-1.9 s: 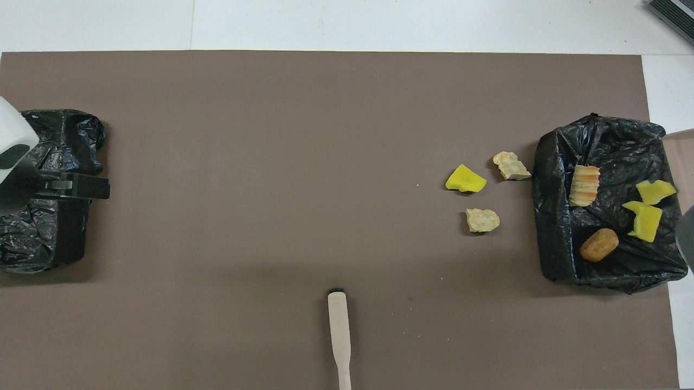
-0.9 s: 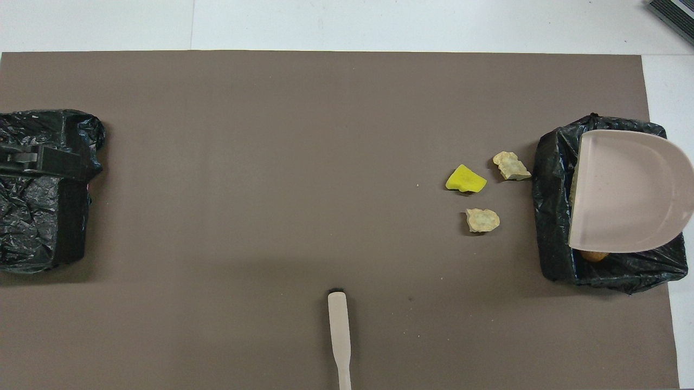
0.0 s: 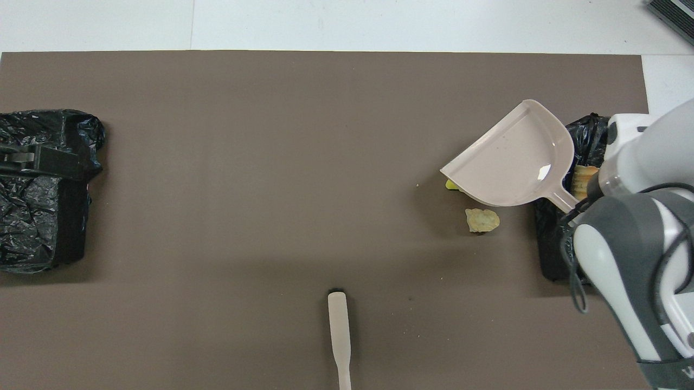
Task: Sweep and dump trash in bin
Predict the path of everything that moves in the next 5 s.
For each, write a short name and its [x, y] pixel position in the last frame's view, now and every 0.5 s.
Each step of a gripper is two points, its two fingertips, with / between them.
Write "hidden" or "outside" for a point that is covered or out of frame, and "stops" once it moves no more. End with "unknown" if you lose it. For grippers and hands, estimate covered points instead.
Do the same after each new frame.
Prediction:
beige dustpan: [520, 165] [425, 171] [365, 170] [338, 179] stops
robot's left gripper: [74, 170]/[7, 170] [72, 170]/[6, 170] [72, 170]/[6, 170] [72, 170]/[6, 170] [69, 170]/[2, 171] [65, 170]/outside [74, 171]/[8, 171] [137, 182]/[75, 180] [216, 183]/[164, 181] [278, 192]/[230, 193] [323, 201]/[278, 204]
robot's right gripper: [568, 209]/[554, 219] [455, 221]/[441, 226] [370, 224]/[355, 224] [343, 222]/[327, 221] [357, 222]/[317, 219] [367, 258]/[323, 259] [365, 308]/[321, 314] [369, 361]/[324, 367] [368, 380]/[326, 385] [364, 382]/[329, 386] [358, 382]/[331, 385]

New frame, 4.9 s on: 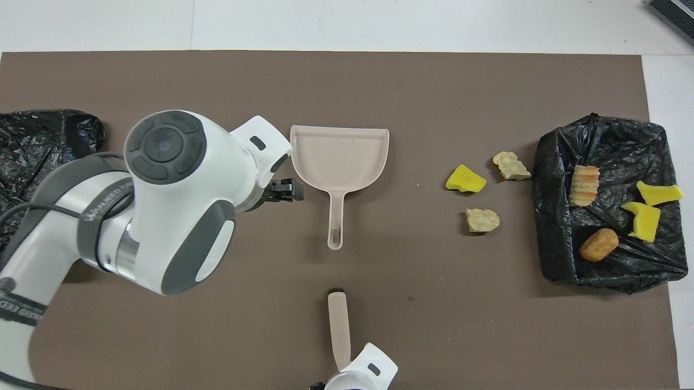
beige dustpan: [338, 173] [338, 173] [338, 173] [338, 173] [338, 173] [335, 162] [324, 145] [301, 176] [289, 220] [294, 241] [301, 248]
beige hand brush: [340, 347] [340, 347] [340, 347] [343, 347] [347, 346] [355, 341] [375, 327] [427, 273] [501, 216] [539, 197] [507, 200]
oblong bread scrap: [511, 166] [511, 166] [511, 166] [511, 166] [511, 166] [511, 166] [511, 166] [511, 166] [511, 166] [512, 165] [482, 167]
robot's left gripper: [315, 199]/[270, 200] [342, 205]/[299, 208] [355, 212]/[314, 215] [360, 219]/[320, 221] [344, 216]/[328, 216] [332, 206]/[318, 202] [273, 190]/[261, 179] [242, 224]/[231, 211] [234, 264]/[226, 251] [247, 274]/[241, 261] [249, 269]/[246, 255]
robot's right gripper: [359, 382]/[332, 385] [357, 382]/[331, 385] [353, 382]/[335, 384] [358, 379]/[346, 381] [359, 378]/[348, 381] [363, 375]/[352, 377] [394, 349]/[383, 351] [455, 282]/[443, 284] [512, 228]/[500, 230] [555, 214]/[543, 216] [520, 216]/[509, 219]

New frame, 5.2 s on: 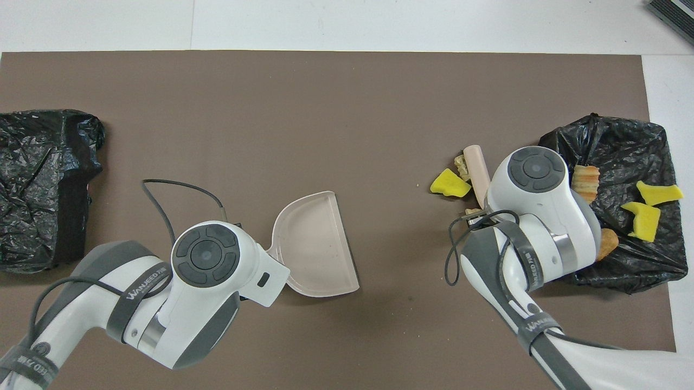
beige hand brush: [486, 204] [438, 227] [390, 251] [376, 264] [391, 262] [452, 243] [518, 236] [491, 247] [428, 259] [382, 274] [370, 281]
yellow sponge scrap: [450, 184] [402, 205] [355, 226] [325, 255] [307, 272] [308, 272] [309, 271] [309, 271] [309, 271] [309, 271] [297, 260]
oblong bread scrap: [464, 168] [416, 191] [368, 214] [337, 240] [319, 255] stops
rounded bread scrap: [483, 220] [481, 219] [479, 219] [479, 219] hidden hidden [479, 219] [461, 222] [405, 236] [357, 255] [338, 266]
robot's right gripper: [501, 221]/[490, 224] [443, 249]/[433, 251] [386, 284]/[376, 287] [351, 309]/[340, 312] [404, 283]/[393, 285] [480, 262]/[467, 262] [534, 255]/[522, 254] [498, 268]/[487, 268] [431, 281]/[420, 280] [378, 307]/[368, 308] [376, 303]/[366, 304]

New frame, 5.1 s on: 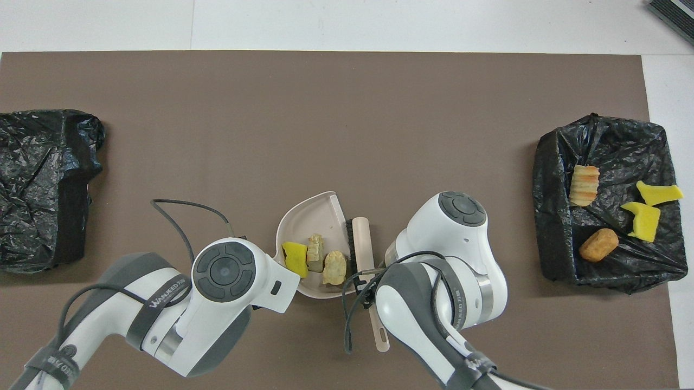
beige dustpan: [304, 251] [293, 249] [259, 236] [203, 214] [127, 190] [40, 173] [5, 189] [1, 207] hidden hidden hidden
beige hand brush: [369, 282] [392, 273] [359, 302] [336, 319] stops
yellow sponge scrap: [295, 258] [282, 256] [247, 241] [191, 217] [116, 197] [30, 191] hidden hidden hidden hidden hidden
oblong bread scrap: [316, 252] [303, 251] [268, 241] [212, 217] [138, 193] [42, 176] hidden hidden [7, 179] [38, 180] [38, 180]
rounded bread scrap: [335, 268] [321, 271] [285, 260] [227, 239] [155, 216] [63, 199] hidden hidden [5, 213] [41, 232] [41, 232]
robot's left gripper: [256, 276]/[251, 263] [240, 268]/[237, 255] [202, 248]/[201, 234] [134, 220]/[134, 206] [48, 200]/[48, 184] outside outside outside outside outside outside
robot's right gripper: [382, 300]/[372, 301] [407, 296]/[396, 298] [367, 331]/[355, 332] [343, 349]/[332, 350] [356, 347]/[324, 350] [385, 307]/[340, 313] [456, 234]/[410, 249] [560, 192]/[513, 207] [604, 180]/[551, 188] [607, 182]/[552, 186] [612, 182]/[556, 185]

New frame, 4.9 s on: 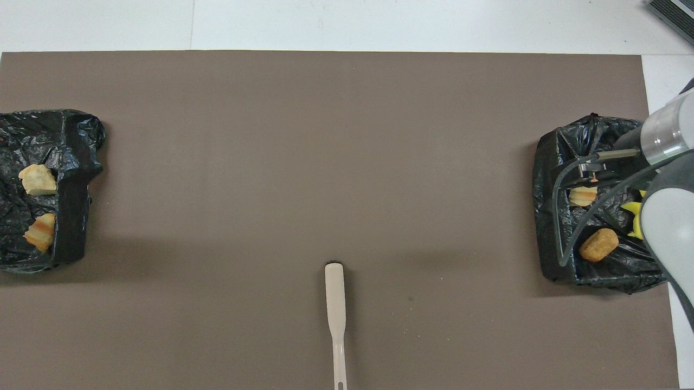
beige dustpan: hidden hidden hidden hidden hidden hidden [10, 167] [24, 158] [150, 157] [235, 164] [282, 166]
robot's left gripper: outside outside outside outside outside outside outside outside [109, 209]/[94, 200] [221, 219]/[205, 215] [292, 213]/[278, 213]
robot's right gripper: [610, 182]/[555, 185] [629, 183]/[572, 185] [636, 184]/[580, 184] [632, 184]/[575, 185] [650, 188]/[590, 189] [660, 206]/[601, 205] [657, 206]/[597, 205] [657, 206]/[597, 205] [657, 206]/[597, 205] [663, 198]/[603, 197] [658, 185]/[598, 182]

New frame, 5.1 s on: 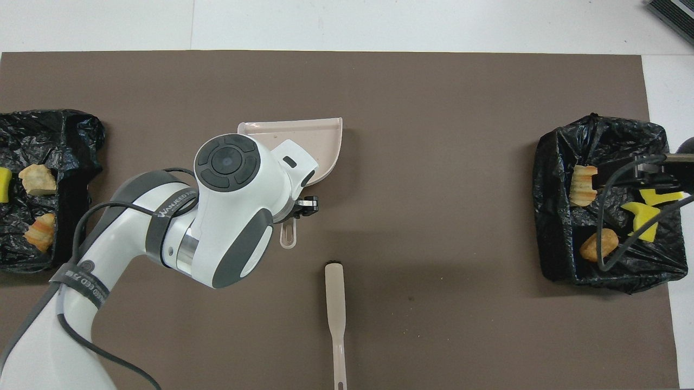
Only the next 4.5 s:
beige dustpan: [291, 166] [313, 164] [318, 167] [323, 172] stops
robot's left gripper: [298, 212]/[284, 213] [319, 210]/[305, 211] [330, 210]/[303, 211] [328, 202]/[287, 205] [255, 185]/[211, 181] [145, 192]/[91, 183] [62, 202]/outside [36, 205]/outside stops

